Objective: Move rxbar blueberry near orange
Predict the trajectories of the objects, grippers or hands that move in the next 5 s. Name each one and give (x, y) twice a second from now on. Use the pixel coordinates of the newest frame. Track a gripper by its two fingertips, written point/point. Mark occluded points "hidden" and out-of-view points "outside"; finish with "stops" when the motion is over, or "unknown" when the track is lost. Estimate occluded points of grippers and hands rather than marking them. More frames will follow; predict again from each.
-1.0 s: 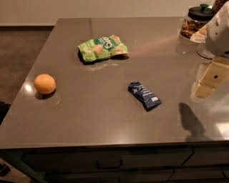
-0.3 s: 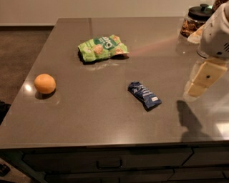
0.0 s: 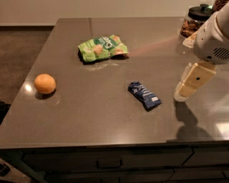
blue rxbar blueberry bar: (145, 95) (145, 95) (145, 95) (145, 95) (145, 95) (145, 95) (141, 95) (137, 94) (132, 93) (121, 95) (117, 96)
robot gripper with tan fingers: (179, 99)/(184, 43) (160, 101)/(174, 54) (146, 104)/(164, 62) (135, 106)/(156, 70) (128, 108)/(150, 76) (131, 106)/(149, 81) (131, 103)/(145, 85) (130, 100)/(138, 88) (128, 97)/(132, 91) (117, 99)/(121, 93) (113, 99)/(117, 94)

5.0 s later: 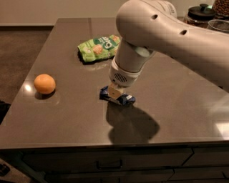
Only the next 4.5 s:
blue rxbar blueberry bar: (117, 96) (115, 97) (106, 99) (101, 96) (97, 94) (91, 92) (83, 92) (80, 92) stops
robot gripper with tan fingers: (113, 99)/(117, 94) (111, 100)/(115, 95) (102, 102)/(106, 96) (98, 100)/(101, 94) (93, 97)/(97, 92) (86, 95)/(90, 90) (79, 95)/(83, 90) (75, 95)/(79, 89) (76, 94)/(79, 89) (75, 98)/(84, 82)

